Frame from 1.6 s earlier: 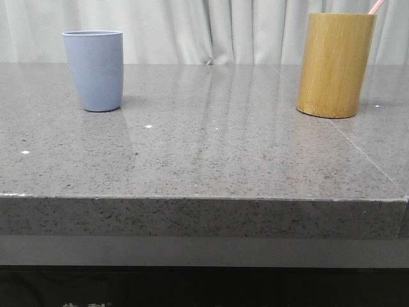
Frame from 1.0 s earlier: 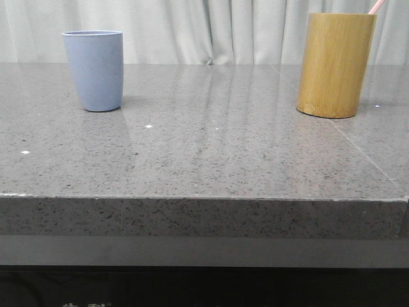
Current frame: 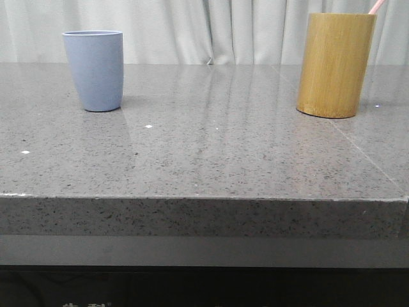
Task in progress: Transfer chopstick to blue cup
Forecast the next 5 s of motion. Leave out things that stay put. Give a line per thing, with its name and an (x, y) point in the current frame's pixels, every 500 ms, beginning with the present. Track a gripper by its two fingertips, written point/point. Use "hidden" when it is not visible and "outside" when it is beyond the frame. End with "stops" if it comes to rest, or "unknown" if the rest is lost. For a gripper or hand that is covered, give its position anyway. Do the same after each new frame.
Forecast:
blue cup: (96, 70) (96, 70) (96, 70) (96, 70) (96, 70) (102, 63) (110, 53) (193, 45) (227, 63) (224, 74) (224, 74)
black gripper: outside outside outside outside (42, 26)/(90, 25) (57, 28)/(90, 27) (75, 32)/(91, 30) (162, 28)/(174, 26) (195, 46)/(209, 44) (190, 59)/(209, 56) (192, 23)/(224, 22)

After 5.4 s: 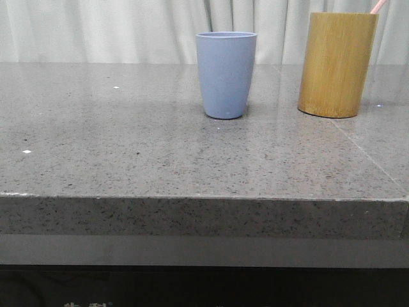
pink chopstick: (364, 24) (364, 24) (364, 24) (362, 20) hidden hidden (235, 18) (249, 28) (251, 29) stops

